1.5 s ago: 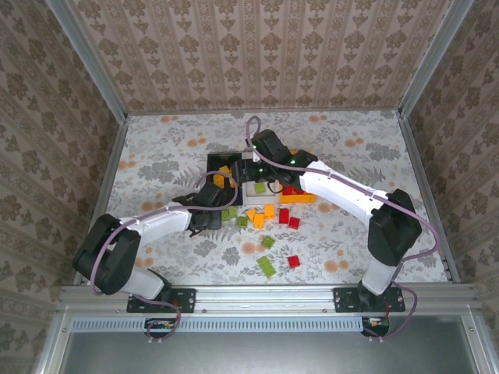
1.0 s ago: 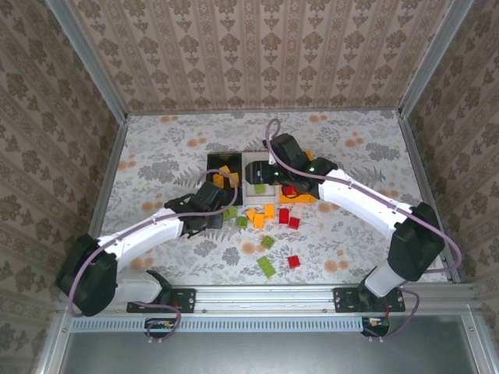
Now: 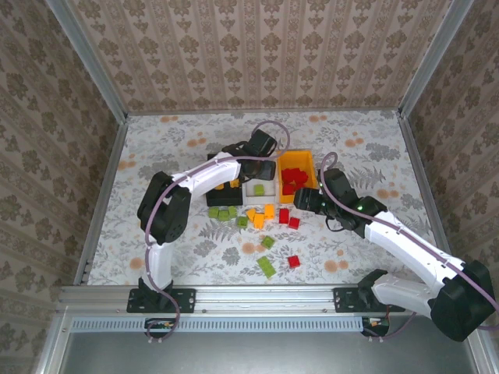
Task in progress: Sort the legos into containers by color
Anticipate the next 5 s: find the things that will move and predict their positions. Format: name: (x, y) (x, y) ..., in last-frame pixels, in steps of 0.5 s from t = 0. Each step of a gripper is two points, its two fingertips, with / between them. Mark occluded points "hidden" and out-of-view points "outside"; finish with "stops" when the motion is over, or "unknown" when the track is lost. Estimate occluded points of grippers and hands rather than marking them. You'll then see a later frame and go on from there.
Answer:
small green brick: (267, 242) hidden hidden hidden hidden hidden hidden hidden (260, 176) stops
long green brick: (266, 266) (266, 266) (266, 266) (266, 266) (266, 266) (266, 266) (266, 266) (266, 266) (266, 266) (270, 261) (276, 254)
robot's left gripper: (254, 169)/(269, 172) (253, 183)/(276, 190) (260, 230)/(274, 242) (261, 240)/(271, 249) (264, 234)/(271, 239) (259, 176)/(267, 179) (255, 172)/(272, 174) (219, 168)/(247, 169) (188, 184)/(216, 179) (187, 185)/(215, 179) (189, 188)/(217, 183)
robot's right gripper: (299, 196)/(318, 200) (299, 198)/(319, 201) (301, 197)/(320, 201) (306, 194)/(326, 199) (308, 193)/(328, 198) (307, 194)/(327, 199) (304, 196)/(324, 200) (263, 246)/(282, 236) (258, 271)/(274, 257) (260, 269)/(267, 262) (269, 231)/(277, 227)

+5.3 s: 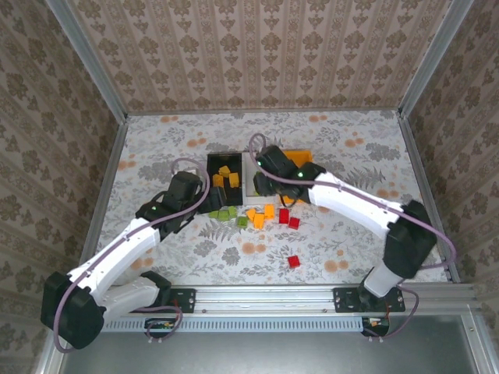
small green brick: (242, 221) (242, 221) hidden hidden hidden hidden hidden hidden hidden (251, 185) (251, 185)
robot's left gripper: (192, 199)/(219, 194) (202, 207)/(227, 204) (230, 215)/(248, 219) (233, 218)/(247, 223) (239, 222)/(245, 224) (250, 181)/(256, 182) (258, 177)/(269, 179) (248, 172)/(275, 177) (219, 194)/(247, 197) (210, 200)/(239, 201) (209, 204)/(237, 205)
robot's right gripper: (261, 183)/(269, 181) (249, 170)/(267, 168) (256, 166)/(278, 166) (265, 168)/(287, 168) (268, 167)/(291, 168) (287, 179)/(309, 182) (299, 199)/(321, 202) (295, 216)/(317, 217) (283, 265)/(302, 256) (291, 264)/(300, 260) (290, 205)/(299, 204)

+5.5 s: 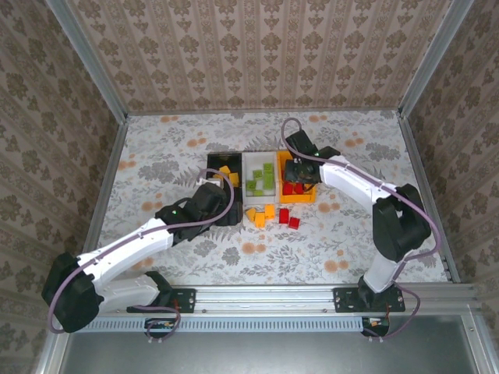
robot's left gripper: (208, 208)/(236, 208) (207, 210)/(231, 210) (196, 218)/(214, 216) (197, 214)/(216, 211) (192, 221)/(206, 218) (189, 223)/(210, 218) (191, 225)/(203, 223) (207, 211)/(215, 211) (253, 171)/(261, 171) (245, 174)/(266, 177) (214, 219)/(233, 221)
robot's right gripper: (290, 175)/(300, 175) (280, 164)/(300, 167) (284, 169)/(304, 172) (284, 167)/(304, 171) (286, 168)/(305, 171) (286, 167)/(306, 171) (287, 168)/(307, 171) (292, 173)/(312, 177) (303, 183)/(322, 188) stops

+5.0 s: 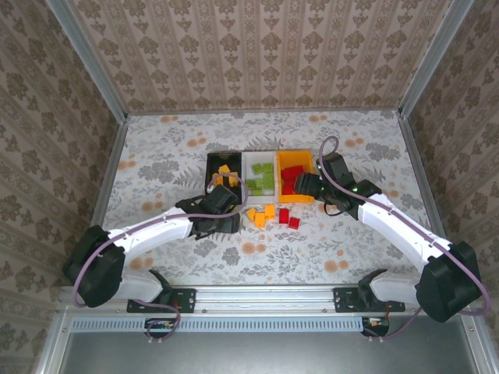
robot's left gripper: (213, 220)/(233, 222) (214, 219)/(230, 220) (214, 217)/(227, 219) (217, 214)/(227, 215) (232, 203)/(241, 204) (250, 168)/(260, 168) (243, 175)/(264, 178) (221, 211)/(237, 213) (224, 210)/(235, 211) (233, 207)/(241, 209) (255, 167)/(263, 168)

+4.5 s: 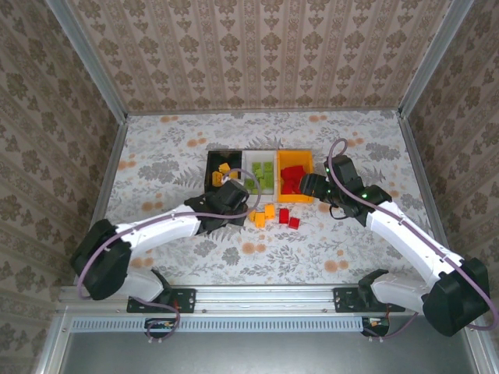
oblong red brick: (284, 216) (284, 216) (284, 216) hidden hidden hidden hidden hidden (287, 172) stops
robot's left gripper: (233, 208)/(241, 209) (255, 167)/(263, 168) (255, 162)/(276, 165) (244, 173)/(272, 178) (222, 196)/(249, 198) (213, 200)/(240, 200) (212, 204)/(239, 205) (213, 208)/(241, 209) (214, 210)/(241, 211) stops
robot's right gripper: (305, 183)/(325, 189) (306, 185)/(325, 191) (298, 209)/(318, 212) (283, 219)/(302, 218) (277, 211)/(291, 210) (283, 214)/(291, 214) (290, 179)/(297, 179) (283, 171)/(302, 172) (292, 208)/(314, 208) (293, 223)/(307, 223) (292, 211)/(302, 211)

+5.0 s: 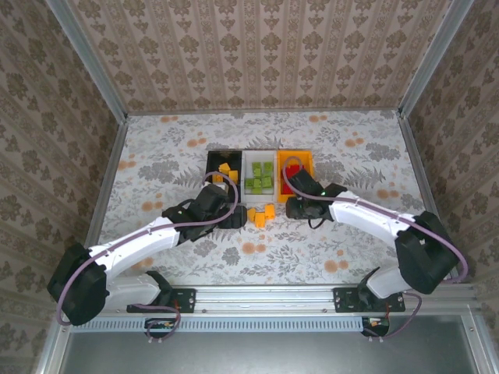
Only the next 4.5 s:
orange brick: (260, 220) (260, 220) hidden hidden hidden hidden hidden hidden hidden (225, 175)
robot's left gripper: (215, 213)/(241, 213) (216, 213)/(242, 214) (225, 214)/(249, 216) (247, 213)/(266, 219) (253, 220)/(267, 227) (256, 222)/(264, 226) (250, 221)/(258, 224) (218, 177)/(226, 177) (217, 173)/(238, 172) (234, 199)/(259, 206)
robot's right gripper: (292, 210)/(302, 210) (282, 159)/(291, 160) (279, 157)/(299, 158) (289, 170)/(309, 172) (291, 168)/(312, 170) (293, 167)/(314, 170) (294, 170)/(315, 173) (296, 176)/(317, 179) (299, 179)/(319, 182) (299, 182)/(319, 185)

